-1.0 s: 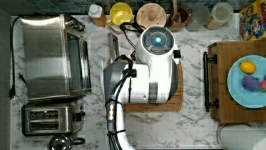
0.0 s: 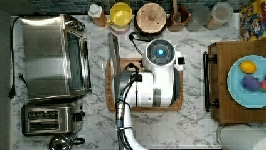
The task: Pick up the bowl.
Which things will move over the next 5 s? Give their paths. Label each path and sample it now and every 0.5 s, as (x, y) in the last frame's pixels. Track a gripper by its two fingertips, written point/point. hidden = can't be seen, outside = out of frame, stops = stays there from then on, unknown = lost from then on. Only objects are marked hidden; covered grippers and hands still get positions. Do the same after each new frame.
black bowl: hidden (154, 87) (154, 87) (154, 87) (154, 87) (154, 87) (154, 87) (154, 86) (155, 84) (153, 84) (143, 68)
gripper: (155, 73)/(152, 71) (166, 94)/(163, 91) (178, 100)/(169, 93) (180, 95)/(170, 89) (179, 96)/(169, 91) (178, 95)/(169, 89) (176, 97)/(166, 92) (171, 94)/(168, 92) (171, 93)/(168, 92) (169, 98)/(166, 96) (160, 79)/(157, 77)

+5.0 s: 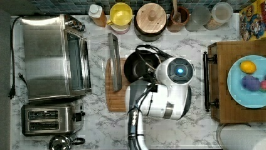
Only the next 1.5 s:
black bowl: (143, 68) (132, 67) (121, 66) (126, 66)
gripper: (160, 79)/(157, 77) (142, 71)/(138, 70) (141, 72)/(137, 71) (147, 73)/(143, 72)

